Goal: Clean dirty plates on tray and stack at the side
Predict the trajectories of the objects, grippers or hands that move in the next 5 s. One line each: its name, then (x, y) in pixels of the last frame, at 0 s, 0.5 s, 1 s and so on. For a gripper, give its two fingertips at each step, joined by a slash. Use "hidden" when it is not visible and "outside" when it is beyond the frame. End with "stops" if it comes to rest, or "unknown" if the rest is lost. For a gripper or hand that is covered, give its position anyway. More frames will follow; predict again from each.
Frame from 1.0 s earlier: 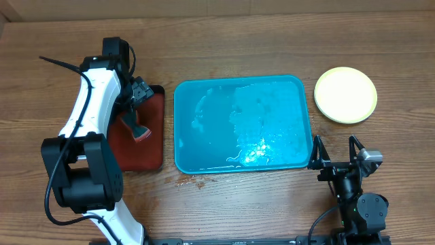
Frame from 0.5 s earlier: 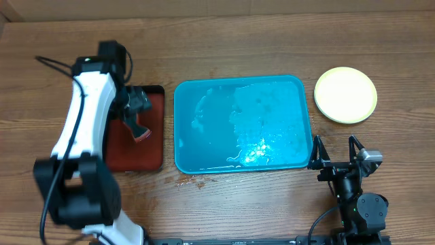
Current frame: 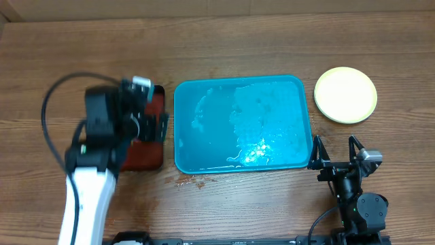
robot's left gripper: (131, 109)/(166, 118) (121, 124)/(160, 131) (118, 143)/(155, 141) stops

